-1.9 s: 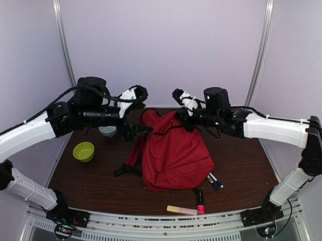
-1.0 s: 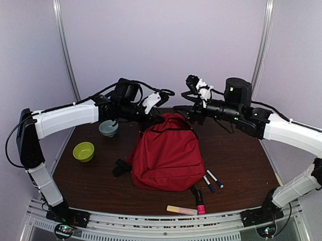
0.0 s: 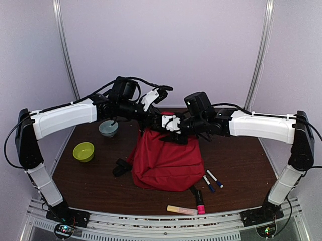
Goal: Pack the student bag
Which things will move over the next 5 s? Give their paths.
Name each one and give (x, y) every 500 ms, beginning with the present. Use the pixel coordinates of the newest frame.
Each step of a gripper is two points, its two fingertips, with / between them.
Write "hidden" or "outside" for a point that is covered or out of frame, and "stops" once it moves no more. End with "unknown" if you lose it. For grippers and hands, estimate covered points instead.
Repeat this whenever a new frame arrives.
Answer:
red backpack: (167, 156) (164, 154) (153, 152) (148, 153) (147, 147) (148, 145) (151, 146) (150, 147) (149, 147) (151, 146) (155, 145)
lime green bowl: (84, 152) (84, 152) (84, 152) (84, 152) (84, 152) (84, 152) (84, 152) (78, 159) stops
pale blue bowl: (108, 129) (108, 129) (108, 129) (108, 129) (108, 129) (108, 129) hidden hidden hidden (91, 140) (91, 140)
robot's left gripper: (163, 118)/(164, 119) (159, 115)/(160, 116) (138, 112)/(139, 113) (136, 118)/(136, 118) (133, 117)/(143, 121) (118, 103)/(127, 105) (128, 136)/(133, 138) (155, 156)/(160, 162) (113, 119)/(122, 121) (121, 136)/(130, 140) (124, 155)/(133, 161)
robot's right gripper: (160, 139)/(160, 129) (166, 132)/(166, 132) (173, 132)/(176, 122) (178, 169)/(183, 164) (178, 156)/(187, 152) (188, 143)/(197, 140) (182, 151)/(191, 150) (176, 116)/(184, 117) (186, 124)/(195, 124) (180, 145)/(189, 145) (187, 134)/(197, 132)

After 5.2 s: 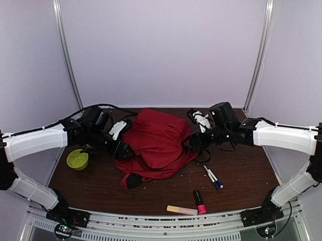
red backpack: (155, 146) (154, 146) (154, 146) (154, 146) (161, 153) (166, 159) (165, 160) stops
pale yellow highlighter: (182, 210) (182, 210) (181, 197) (180, 173) (174, 119) (156, 119) (157, 141) (163, 153) (165, 155) (166, 155) hidden
robot's left gripper: (125, 149)/(135, 155) (126, 134)/(137, 139) (123, 133)/(134, 140) (120, 141)/(132, 146) (138, 159)/(139, 160) (139, 161)/(146, 171) (131, 118)/(140, 123) (147, 125)/(154, 138) (151, 136)/(155, 151) (148, 137)/(148, 138) (146, 127)/(147, 128)
robot's right gripper: (181, 145)/(193, 137) (182, 215)/(184, 196) (182, 209)/(183, 205) (180, 176)/(181, 172) (181, 112)/(184, 111) (154, 122)/(156, 121) (155, 147)/(157, 145) (161, 157)/(163, 153) (163, 159)/(164, 154) (165, 156)/(166, 152) (168, 143)/(169, 139)

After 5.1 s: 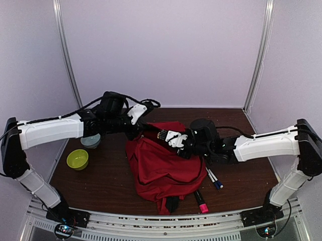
white marker with blue cap: (215, 179) (215, 179) (215, 179) (215, 179) (215, 179) (216, 178) (201, 153) (176, 136) (162, 143) (163, 149) (163, 149)
robot's right gripper: (168, 143)/(170, 138) (160, 143)/(165, 129) (191, 117)/(204, 108) (213, 163)/(219, 161) (212, 174)/(215, 172) (211, 173)/(213, 172) (216, 150)/(217, 150) (157, 131)/(157, 130) (160, 143)/(165, 131) (201, 138)/(212, 133) (209, 179)/(216, 175)

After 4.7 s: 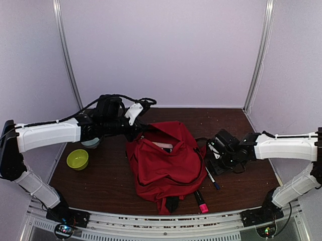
pink and black highlighter: (201, 201) (201, 201) (201, 201) (201, 201) (201, 201) (201, 201) (201, 201) (204, 200) hidden hidden (211, 191)
white marker with blue cap: (211, 177) (211, 177) (204, 140) (161, 133) (159, 147) stops
robot's right gripper: (209, 170)/(220, 165) (209, 177)/(209, 176) (214, 145)/(214, 145) (158, 132)/(159, 131) (164, 140)/(170, 130) (195, 176)/(210, 165) (199, 202)/(210, 193) (199, 201)/(204, 197) (211, 195)/(211, 195) (206, 191)/(218, 183) (205, 199)/(212, 192)

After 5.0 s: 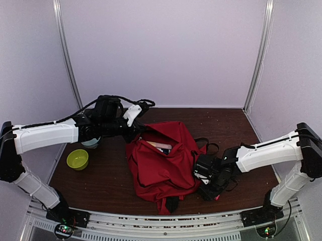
pink and black highlighter: (210, 191) (215, 193) (208, 151) hidden (163, 146) (163, 146) hidden hidden hidden (164, 146) hidden
robot's left gripper: (145, 128)/(146, 128) (145, 128)/(146, 128) (146, 128)/(146, 128) (146, 128)/(146, 128) (146, 128)/(146, 128) (143, 117)/(152, 127) (122, 140)/(133, 144) (133, 149)/(141, 152) (139, 139)/(139, 139) (131, 134)/(135, 137) (131, 148)/(144, 154)
robot's right gripper: (205, 199)/(213, 191) (214, 197)/(218, 193) (206, 155)/(211, 152) (156, 144)/(159, 138) (156, 143)/(162, 129) (156, 137)/(165, 127) (148, 134)/(155, 129) (154, 140)/(161, 136) (151, 132)/(155, 127) (139, 127)/(144, 123) (149, 143)/(154, 139)

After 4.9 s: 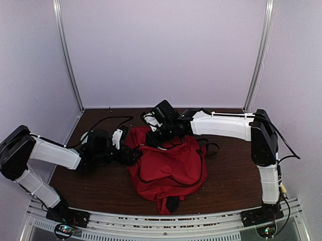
red backpack: (167, 165) (168, 165) (167, 165) (168, 165) (169, 166) (172, 169) (174, 168) (175, 169) (170, 170) (169, 171) (168, 172)
robot's left gripper: (130, 148)/(142, 154) (142, 153)/(145, 155) (137, 152)/(137, 152) (134, 151)/(134, 151) (130, 145)/(138, 154) (141, 141)/(151, 157) (148, 138)/(157, 150) (149, 145)/(150, 146) (141, 146)/(142, 147) (140, 150)/(140, 151) (141, 151)/(141, 151)
robot's right gripper: (147, 141)/(153, 138) (154, 143)/(160, 141) (150, 137)/(156, 133) (146, 153)/(149, 149) (152, 141)/(152, 141) (152, 144)/(153, 144) (154, 143)/(154, 143) (162, 141)/(162, 141) (174, 123)/(179, 117) (148, 144)/(149, 134) (145, 147)/(145, 138)

